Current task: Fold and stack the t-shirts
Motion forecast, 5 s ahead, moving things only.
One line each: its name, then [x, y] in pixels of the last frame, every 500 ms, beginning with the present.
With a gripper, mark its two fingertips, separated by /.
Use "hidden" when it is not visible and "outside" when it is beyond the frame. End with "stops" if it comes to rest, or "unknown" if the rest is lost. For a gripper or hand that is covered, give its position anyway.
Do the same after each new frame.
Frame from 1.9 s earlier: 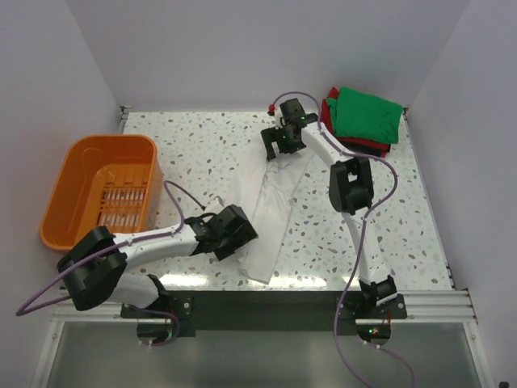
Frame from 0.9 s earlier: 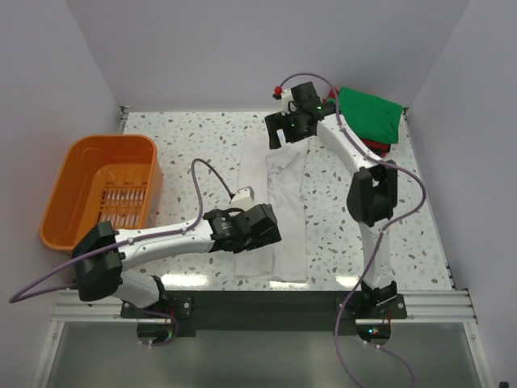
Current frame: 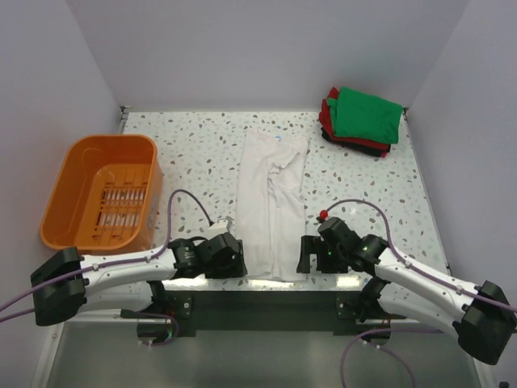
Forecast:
white t-shirt: [272, 207] [272, 207] [272, 207] [272, 211] [274, 208] [275, 195] [275, 187] [275, 183] stops
robot's left gripper: [225, 272]/[246, 271] [236, 274]/[241, 274] [242, 275]/[242, 275] [240, 281]/[240, 281] [242, 277]/[242, 277] [252, 230]/[252, 230] [251, 191]/[251, 191] [249, 182]/[249, 182] [239, 176]/[261, 174] [228, 187]/[253, 185] [232, 220]/[249, 217]
robot's right gripper: [297, 270]/[322, 270] [293, 273]/[313, 275] [299, 278]/[303, 278] [301, 286]/[301, 286] [302, 281]/[302, 281] [301, 230]/[301, 230] [303, 189]/[303, 189] [302, 180]/[302, 180] [294, 173]/[306, 175] [298, 190]/[323, 194] [298, 218]/[322, 224]

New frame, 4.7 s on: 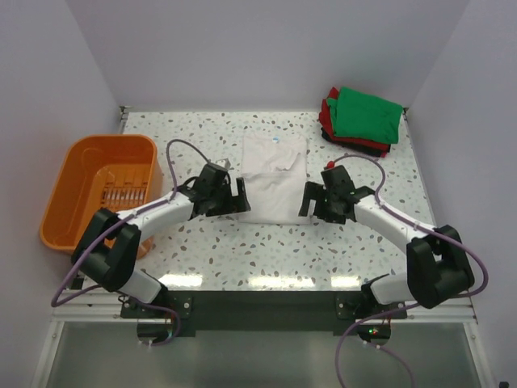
white t-shirt: [275, 180] [275, 180] [275, 180] [278, 195] [282, 216] [283, 212] [282, 205] [283, 199] [284, 195] stops
robot's left gripper: [225, 211]/[249, 208] [239, 220]/[247, 219] [243, 222]/[243, 222] [244, 229]/[244, 229] [249, 259]/[249, 259] [249, 238]/[249, 238] [243, 202]/[243, 202] [247, 176]/[247, 176] [253, 170]/[253, 170] [244, 170]/[258, 168] [234, 170]/[259, 165]
robot's right gripper: [300, 213]/[325, 219] [298, 219]/[317, 225] [302, 221]/[309, 224] [310, 234]/[310, 234] [319, 263]/[319, 263] [326, 241]/[326, 241] [321, 206]/[322, 206] [322, 180]/[322, 180] [318, 172]/[318, 172] [306, 168]/[316, 171] [299, 166]/[321, 173]

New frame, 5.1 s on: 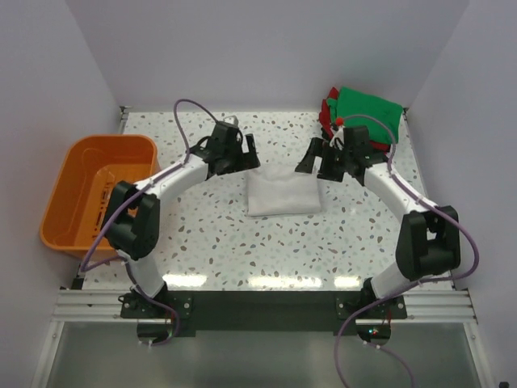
white t-shirt: [284, 191] [284, 191] [284, 189] [284, 189] [284, 189] [277, 176] [298, 146] [329, 116] [345, 102] [359, 103] [363, 109]
robot's left gripper: [235, 169]/[259, 164] [254, 178]/[276, 174] [252, 171]/[274, 167] [207, 162]/[234, 158] [189, 201]/[217, 195] [178, 201]/[206, 194] [171, 198]/[200, 189] stops
robot's right gripper: [296, 170]/[317, 176] [280, 196]/[298, 203] [283, 193]/[302, 199] [304, 171]/[328, 173] [303, 186]/[320, 186] [299, 169]/[300, 169] [317, 122]/[317, 122] [346, 89]/[347, 89] [364, 77]/[364, 77] [387, 100]/[395, 102] [377, 105]/[403, 114]

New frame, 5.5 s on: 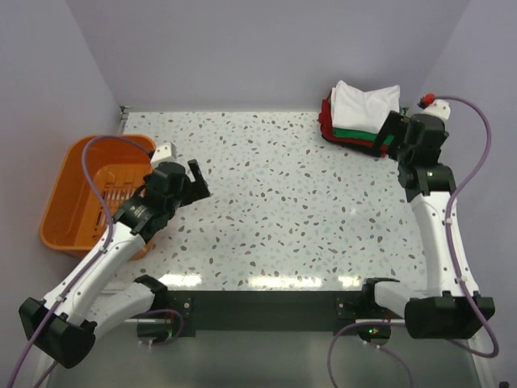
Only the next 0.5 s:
robot's left gripper: [177, 192]/[205, 184] [181, 203]/[209, 195]
robot's right gripper: [381, 136]/[412, 148] [361, 203]/[389, 215]

